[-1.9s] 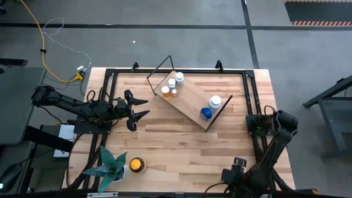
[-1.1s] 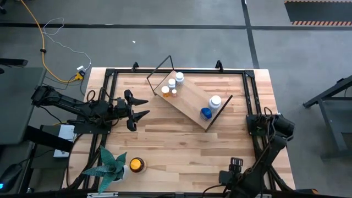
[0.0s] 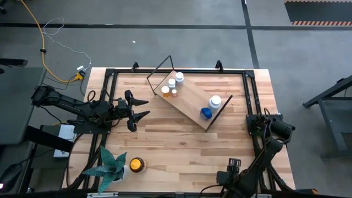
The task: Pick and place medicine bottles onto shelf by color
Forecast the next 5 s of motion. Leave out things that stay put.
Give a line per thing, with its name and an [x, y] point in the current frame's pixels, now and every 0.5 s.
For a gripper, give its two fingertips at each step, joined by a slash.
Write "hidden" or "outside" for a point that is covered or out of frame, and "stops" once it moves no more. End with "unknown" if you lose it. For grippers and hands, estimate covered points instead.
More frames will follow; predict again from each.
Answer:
robot's right gripper: [229, 180]/[229, 172] [230, 178]/[231, 174] [216, 165]/[216, 160] [184, 116]/[186, 112] [194, 100]/[197, 98] [198, 102]/[201, 99] [198, 104]/[201, 101] [197, 105]/[202, 100] [194, 100]/[199, 94] [195, 147]/[197, 138] [221, 166]/[226, 160]

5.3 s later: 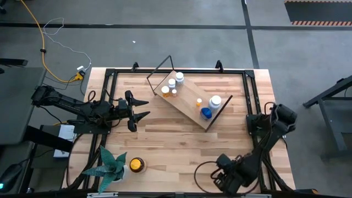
robot's right gripper: [222, 176]/[228, 170] [220, 180]/[226, 174] [220, 181]/[227, 175] [220, 180]/[227, 175] [223, 180]/[226, 177] [194, 173]/[195, 168] [188, 120]/[190, 117] [192, 107]/[194, 104] [197, 108]/[199, 105] [195, 110]/[197, 107] [194, 110]/[196, 107]

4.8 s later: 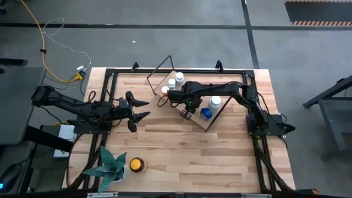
robot's right gripper: [194, 110]/[196, 107] [192, 108]/[194, 104] [190, 108]/[192, 105] [192, 109]/[195, 106] [192, 108]/[195, 105] [192, 108]/[195, 105] [191, 108]/[196, 103] [189, 110]/[193, 103] [187, 128]/[191, 120] [193, 140]/[196, 133] [188, 152]/[186, 143]

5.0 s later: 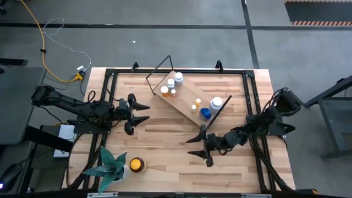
robot's left gripper: [150, 108]/[150, 116] [155, 134]/[153, 143] [142, 157]/[137, 167] [141, 158]/[136, 168] [146, 158]/[140, 168] [148, 153]/[141, 166] [145, 150]/[138, 166] [139, 150]/[137, 165] [140, 154]/[138, 169] [136, 157]/[134, 172] [139, 152]/[139, 168]

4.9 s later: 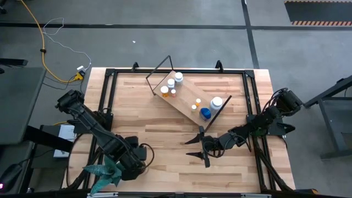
amber bottle with yellow cap: [137, 167] hidden [151, 150] [151, 146] [151, 147] [151, 147] [151, 147] hidden hidden hidden hidden
robot's left gripper: [138, 154]/[137, 170] [145, 146]/[144, 161] [150, 136]/[150, 151] [152, 134]/[151, 150] [151, 140]/[150, 155] [152, 139]/[150, 154] [152, 138]/[151, 153] [152, 136]/[151, 151] [152, 138]/[150, 153] [152, 139]/[151, 149] [160, 121]/[161, 130]

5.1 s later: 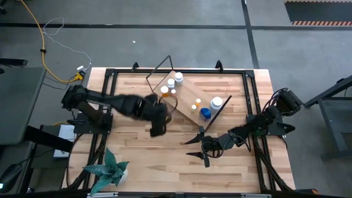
robot's left gripper: [163, 113]/[164, 122] [180, 88]/[183, 95] [180, 84]/[184, 90] [182, 85]/[186, 91] [183, 84]/[187, 92] [172, 69]/[177, 78] [162, 90]/[165, 101] [146, 107]/[146, 117] [139, 109]/[139, 109] stops
robot's right gripper: [186, 154]/[185, 145] [186, 153]/[185, 144] [186, 153]/[185, 144] [186, 153]/[185, 144] [186, 153]/[185, 144] [186, 153]/[185, 144] [186, 153]/[185, 144] [181, 127]/[183, 119] [205, 111]/[205, 110] [218, 109]/[218, 109] [218, 113]/[218, 113]

